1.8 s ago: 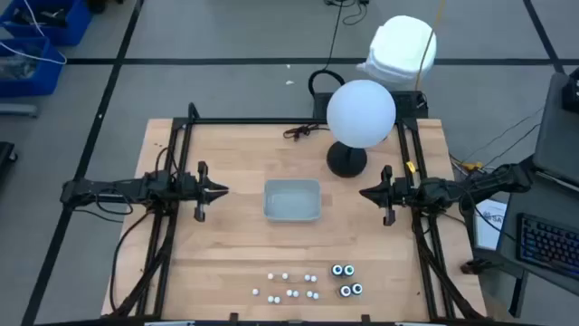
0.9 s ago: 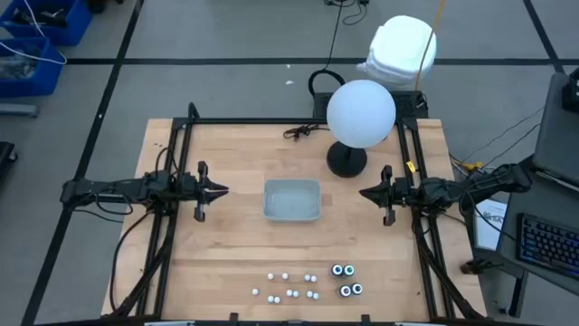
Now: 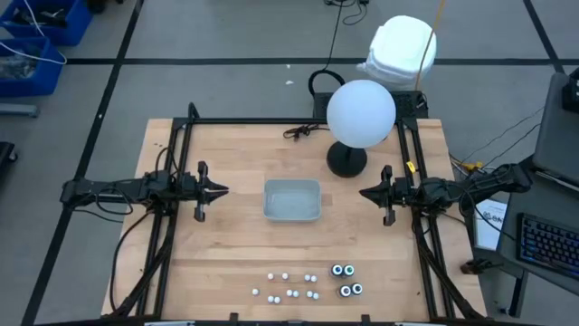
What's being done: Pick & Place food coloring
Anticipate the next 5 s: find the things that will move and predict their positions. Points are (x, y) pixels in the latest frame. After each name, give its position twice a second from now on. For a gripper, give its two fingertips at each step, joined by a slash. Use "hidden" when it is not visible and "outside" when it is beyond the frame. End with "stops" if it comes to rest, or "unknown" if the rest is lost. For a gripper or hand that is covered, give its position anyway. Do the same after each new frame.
robot's right gripper: (358, 194)/(358, 194) (358, 194)/(358, 194) (358, 194)/(358, 194) (358, 194)/(358, 194) (358, 194)/(358, 194) (358, 194)/(358, 194) (358, 194)/(358, 194) (358, 194)/(358, 194) (362, 188)/(362, 188) (364, 186)/(364, 186) (373, 237)/(373, 237)

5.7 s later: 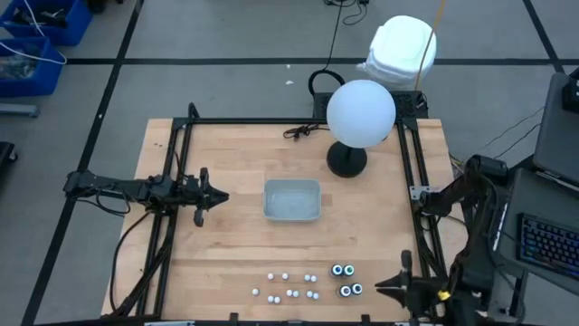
purple food coloring bottle: (356, 289) (356, 289) (356, 289) (356, 289) (356, 289) (356, 287) (356, 280) (356, 272) (342, 248) (307, 215) (284, 198)
robot's right gripper: (375, 289)/(375, 286) (363, 294)/(362, 280) (359, 298)/(357, 284) (358, 296)/(355, 282) (356, 296)/(353, 282) (355, 294)/(353, 287) (358, 295)/(356, 287) (364, 287)/(361, 279) (345, 245)/(344, 236) (303, 212)/(302, 204) (280, 198)/(280, 190)

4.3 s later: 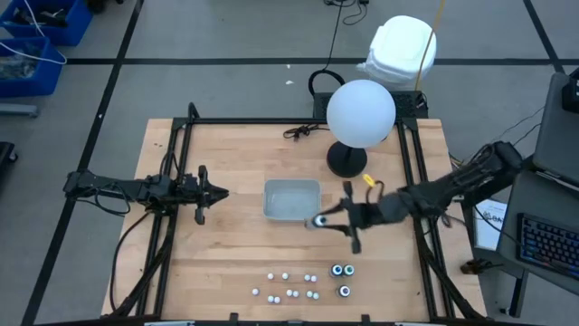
purple food coloring bottle: (317, 222) (293, 205) (278, 193) (274, 189) stops
robot's right gripper: (317, 223)/(317, 214) (288, 202)/(288, 194) (279, 188)/(280, 180) (271, 186)/(272, 179) (270, 188)/(272, 181) (271, 190)/(273, 183) (269, 191)/(271, 185) (268, 191)/(270, 183) (266, 189)/(269, 177) (296, 199)/(296, 187) (343, 196)/(343, 195)

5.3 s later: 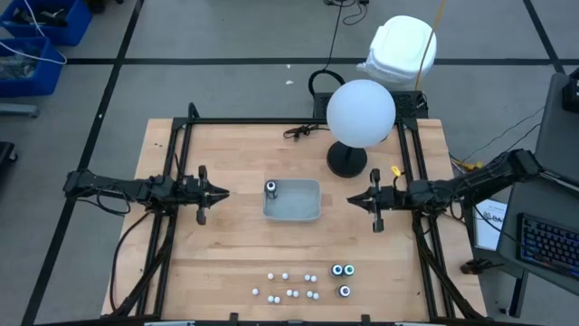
robot's left gripper: (230, 192)/(230, 195) (230, 192)/(230, 195) (245, 194)/(245, 197) (307, 229)/(306, 233) (337, 250)/(335, 257) (340, 256)/(336, 272) (343, 263)/(338, 279) stops

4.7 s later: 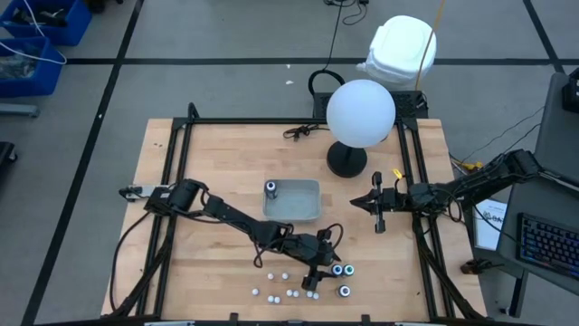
blue food coloring bottle: (337, 270) (337, 270) (337, 270) (335, 263) (333, 256) (327, 247) (304, 229) (281, 212) (262, 198) stops
robot's left gripper: (342, 262)/(337, 278) (342, 262)/(337, 277) (342, 264)/(337, 278) (342, 266)/(339, 273) (341, 261)/(338, 269) (333, 241)/(331, 250) (314, 223)/(311, 233) (285, 200)/(284, 210) (262, 191)/(262, 200) stops

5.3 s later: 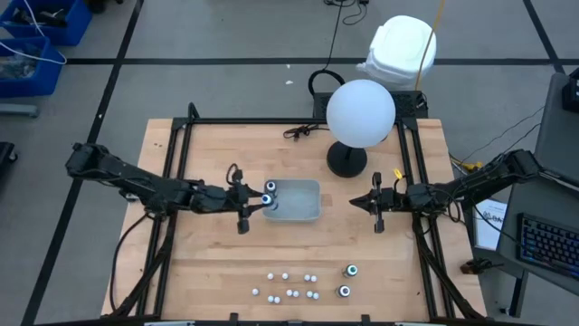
robot's left gripper: (268, 196)/(270, 204) (274, 197)/(275, 205) (272, 197)/(274, 205) (275, 200)/(276, 207) (274, 199)/(276, 206) (269, 198)/(271, 205) (267, 198)/(269, 204) (268, 194)/(272, 208) (257, 190)/(260, 206) (240, 189)/(241, 190) (250, 198)/(250, 198)
robot's right gripper: (350, 201)/(350, 201) (350, 201)/(350, 201) (350, 201)/(350, 201) (350, 202)/(350, 201) (350, 202)/(350, 201) (350, 202)/(350, 201) (350, 202)/(350, 201) (350, 202)/(350, 201) (350, 202)/(350, 202) (347, 207)/(347, 207) (341, 214)/(341, 214)

